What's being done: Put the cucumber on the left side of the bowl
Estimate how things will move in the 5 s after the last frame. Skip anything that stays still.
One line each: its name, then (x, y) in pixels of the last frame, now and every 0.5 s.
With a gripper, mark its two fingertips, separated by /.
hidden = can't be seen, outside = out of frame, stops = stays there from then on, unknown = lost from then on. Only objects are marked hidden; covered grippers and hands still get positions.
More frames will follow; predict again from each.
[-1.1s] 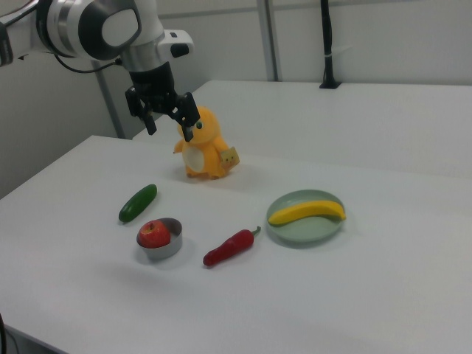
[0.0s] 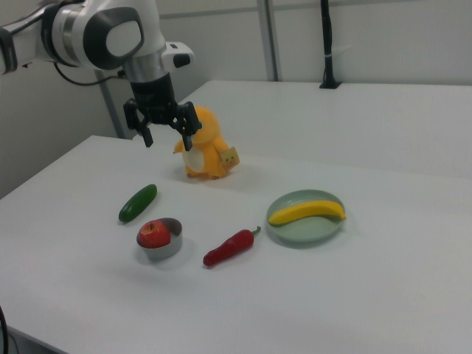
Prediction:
green cucumber: (138, 203) (138, 203) (138, 203) (138, 203) (138, 203) (138, 203) (137, 203) (137, 203) (138, 212) (140, 222) (143, 228)
gripper: (189, 148)/(153, 145) (187, 163)/(149, 165) (167, 172)/(130, 172) (148, 175)/(119, 171) (143, 189)/(116, 185) (147, 203)/(123, 199) (146, 208)/(127, 207) (146, 204)/(133, 202) (143, 217)/(131, 217) (148, 227)/(134, 227) (153, 224)/(130, 224)

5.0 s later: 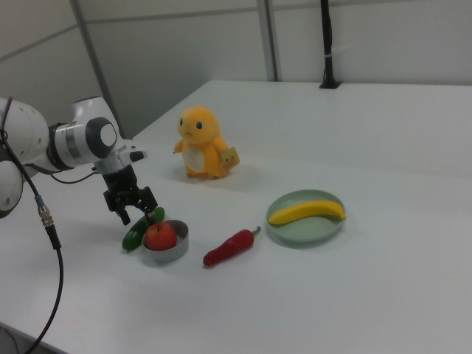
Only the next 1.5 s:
gripper: (153, 224)/(130, 224) (145, 193)/(121, 192) (129, 159)/(106, 151) (134, 150)/(113, 139)

